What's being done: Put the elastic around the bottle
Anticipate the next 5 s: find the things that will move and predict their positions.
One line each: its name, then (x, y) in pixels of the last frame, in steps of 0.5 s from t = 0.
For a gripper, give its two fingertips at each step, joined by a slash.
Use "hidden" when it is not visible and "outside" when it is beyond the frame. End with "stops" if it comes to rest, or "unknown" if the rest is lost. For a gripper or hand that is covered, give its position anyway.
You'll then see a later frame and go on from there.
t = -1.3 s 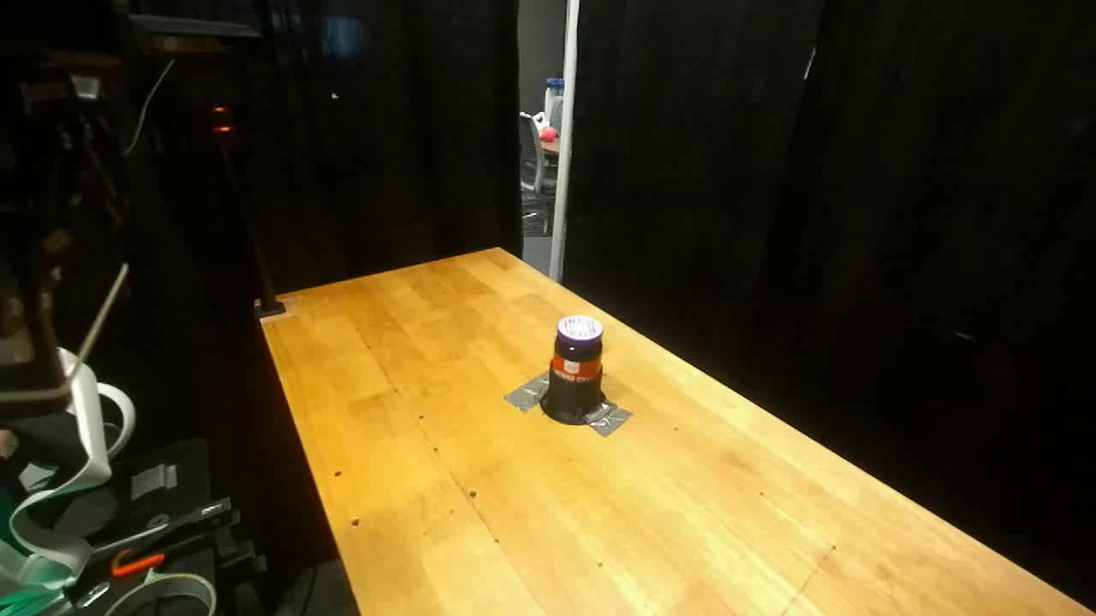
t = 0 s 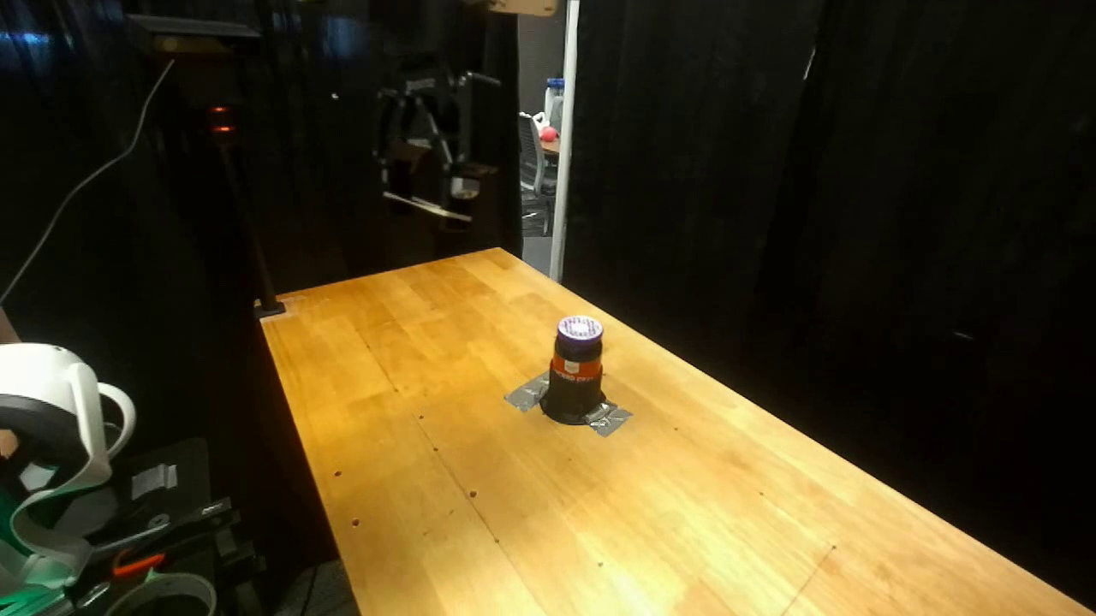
tan elastic band: (426, 207) (539, 220) (602, 254) (619, 299) (610, 312) (600, 326) (597, 333) (605, 332) (609, 332) (588, 337) (567, 331)
gripper: (455, 231)/(402, 217) (579, 234)/(529, 220) (629, 274)/(584, 256) (641, 321)/(600, 297) (632, 360)/(595, 330) (618, 364)/(584, 332) (619, 353)/(584, 322) (639, 350)/(602, 320) (627, 351)/(591, 322) (603, 360)/(568, 330) (578, 351)/(543, 321)

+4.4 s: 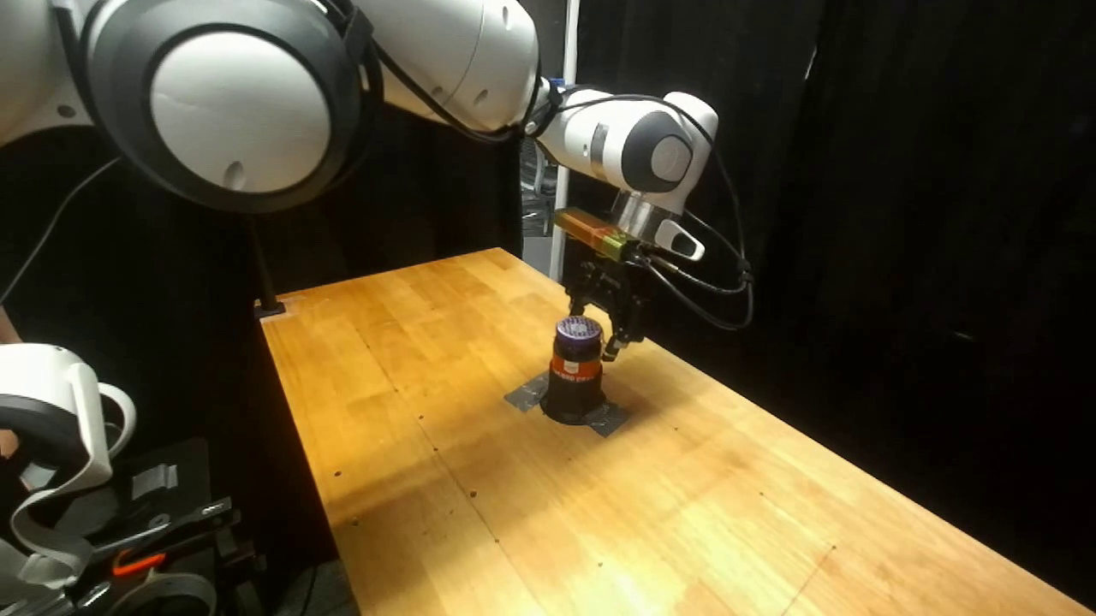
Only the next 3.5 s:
tan elastic band: (592, 339) (570, 329) (554, 349) (556, 362) (566, 352) (572, 345) stops
gripper: (607, 361)/(572, 331) (583, 351)/(548, 321) (560, 372)/(527, 340) (561, 378)/(541, 357) (547, 357)/(545, 355) (524, 327)/(520, 324) (507, 326)/(503, 324) (526, 318)/(520, 316)

